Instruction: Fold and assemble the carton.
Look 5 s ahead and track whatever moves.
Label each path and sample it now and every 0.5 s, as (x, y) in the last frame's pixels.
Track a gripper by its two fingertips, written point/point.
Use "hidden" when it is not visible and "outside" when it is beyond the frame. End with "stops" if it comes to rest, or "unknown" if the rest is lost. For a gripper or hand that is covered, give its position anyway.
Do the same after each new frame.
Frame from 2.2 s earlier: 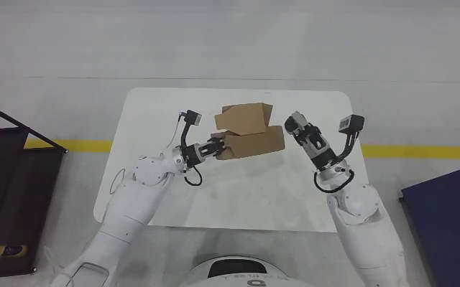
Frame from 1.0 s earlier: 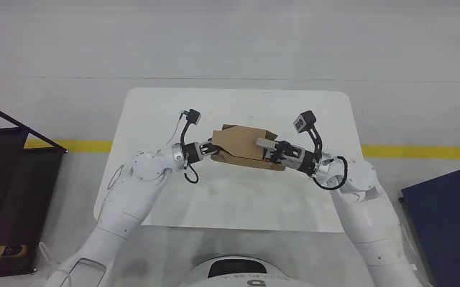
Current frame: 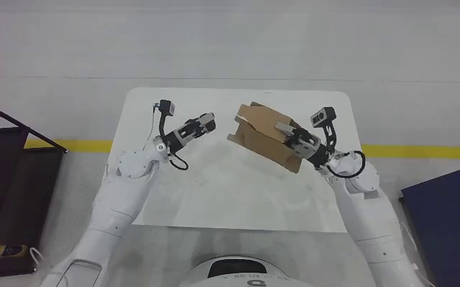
brown cardboard carton: (267, 136) (276, 137) (285, 139) (290, 142) (288, 147) (284, 150) (279, 149) (274, 147) (277, 143) (282, 141) (284, 143)
left gripper: (213, 115)/(213, 125) (234, 120)/(235, 127) (256, 125)/(256, 129) (269, 127)/(269, 130) (271, 125)/(271, 128) (267, 125)/(267, 128) (263, 126)/(263, 129) (262, 127)/(262, 130) (258, 134)/(258, 136) (256, 133)/(256, 135) (257, 129)/(257, 131)
right gripper: (276, 125)/(275, 129) (285, 125)/(283, 129) (294, 125)/(291, 129) (299, 127)/(296, 130) (297, 132)/(294, 135) (294, 136)/(291, 139) (287, 135)/(285, 138) (280, 131)/(278, 135) (283, 127)/(281, 131) (291, 126)/(288, 129) (293, 128)/(291, 131)

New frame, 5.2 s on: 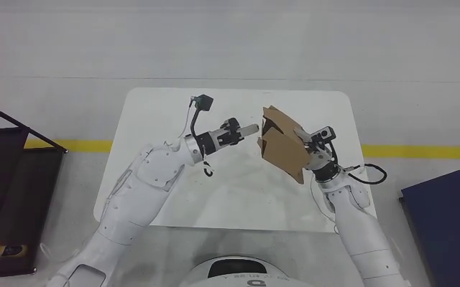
brown cardboard carton: (285, 143) (290, 142) (290, 141) (291, 140) (293, 138) (292, 138) (288, 140) (286, 144) (283, 146) (282, 149) (282, 151)
left gripper: (258, 127)/(258, 129) (268, 128)/(268, 130) (272, 129)/(272, 132) (275, 130)/(275, 132) (262, 121)/(262, 124) (248, 116)/(249, 119) (245, 113)/(246, 116) (265, 114)/(265, 116) (272, 119)/(272, 121) (275, 125)/(275, 127) (275, 131)/(275, 133)
right gripper: (295, 128)/(292, 132) (299, 127)/(297, 130) (299, 125)/(297, 128) (301, 125)/(298, 128) (303, 123)/(300, 126) (300, 123)/(297, 126) (295, 126)/(293, 129) (292, 129)/(290, 132) (290, 130)/(288, 133) (288, 132)/(286, 135) (289, 136)/(286, 139)

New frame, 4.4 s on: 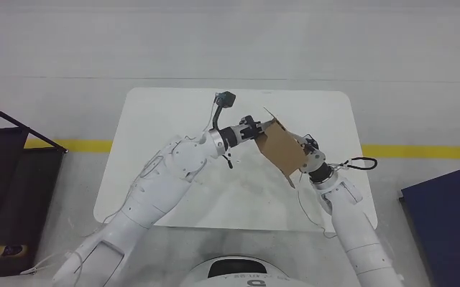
brown cardboard carton: (282, 148) (282, 151) (285, 151) (288, 150) (286, 151) (285, 154) (285, 154) (285, 155) (286, 154) (282, 155) (277, 156)
left gripper: (275, 123)/(275, 126) (275, 130)/(275, 132) (271, 128)/(272, 130) (268, 124)/(268, 127) (270, 127)/(270, 130) (275, 138)/(275, 141) (275, 140)/(275, 142) (275, 141)/(275, 143) (247, 114)/(247, 118) (226, 86)/(242, 120) (236, 84)/(253, 129)
right gripper: (288, 131)/(286, 134) (288, 135)/(286, 138) (293, 135)/(290, 138) (296, 134)/(294, 136) (293, 135)/(291, 137) (290, 138)/(288, 140) (291, 139)/(289, 141) (291, 140)/(289, 142) (293, 139)/(291, 141) (289, 140)/(286, 142) (283, 141)/(281, 143)

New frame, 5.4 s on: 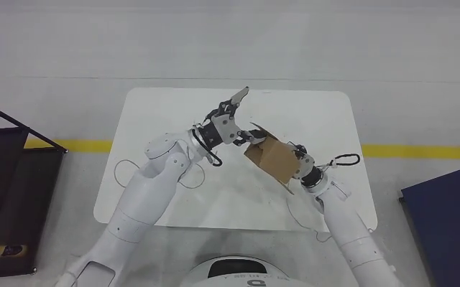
brown cardboard carton: (273, 156) (278, 156) (280, 156) (282, 155) (281, 154) (279, 154) (276, 153) (275, 153) (276, 155) (277, 156) (278, 152)
left gripper: (248, 88)/(264, 135) (260, 94)/(270, 140) (269, 110)/(275, 146) (268, 125)/(272, 148) (264, 133)/(268, 150) (262, 133)/(265, 159) (259, 131)/(260, 170) (259, 134)/(259, 176) (264, 140)/(262, 181) (266, 143)/(263, 184) (249, 127)/(253, 175)
right gripper: (280, 142)/(277, 144) (285, 140)/(282, 142) (287, 140)/(284, 142) (290, 139)/(288, 141) (288, 138)/(286, 140) (286, 138)/(284, 140) (285, 138)/(282, 140) (284, 138)/(282, 140) (284, 140)/(282, 142) (284, 141)/(282, 143) (286, 138)/(284, 140)

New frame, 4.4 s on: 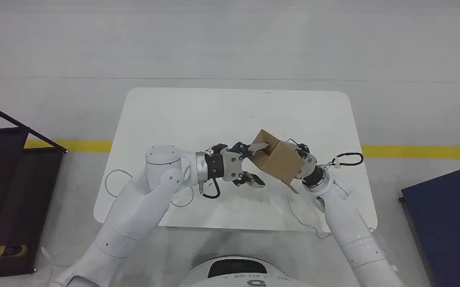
brown cardboard carton: (277, 156) (278, 153) (274, 151) (266, 156) (263, 160) (266, 156) (267, 156) (266, 156) (266, 156) (269, 158) (273, 161)
left gripper: (268, 145)/(264, 185) (251, 129)/(254, 176) (222, 115)/(232, 163) (192, 108)/(207, 150) (189, 107)/(203, 148) (189, 107)/(203, 148) (196, 106)/(209, 146) (214, 105)/(221, 142) (232, 104)/(234, 137) (242, 111)/(243, 143) (247, 123)/(248, 155)
right gripper: (284, 141)/(282, 143) (286, 138)/(284, 140) (283, 135)/(281, 138) (267, 143)/(266, 146) (262, 152)/(260, 155) (270, 148)/(259, 155) (276, 148)/(258, 161) (281, 151)/(268, 168) (287, 154)/(278, 175) (288, 153)/(281, 175) (285, 149)/(278, 170)

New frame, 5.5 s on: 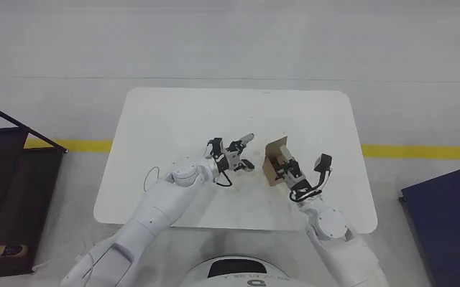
brown cardboard carton: (277, 164) (278, 164) (277, 164) (270, 165) (262, 166) (260, 163) (258, 163) (255, 166) (254, 164) (254, 162) (254, 159)
left gripper: (253, 135)/(254, 167) (237, 124)/(241, 157) (220, 129)/(227, 164) (229, 143)/(225, 172) (244, 158)/(227, 181) (257, 165)/(233, 182) (257, 167)/(241, 179) (252, 159)/(230, 177) (247, 168)/(222, 182) (248, 167)/(226, 179) (249, 166)/(231, 176)
right gripper: (282, 146)/(275, 165) (308, 142)/(293, 165) (305, 144)/(293, 167) (294, 147)/(284, 171) (284, 151)/(275, 176) (281, 153)/(271, 178) (279, 152)/(269, 176) (276, 150)/(267, 175) (276, 148)/(266, 173) (277, 147)/(268, 172) (279, 146)/(270, 171)

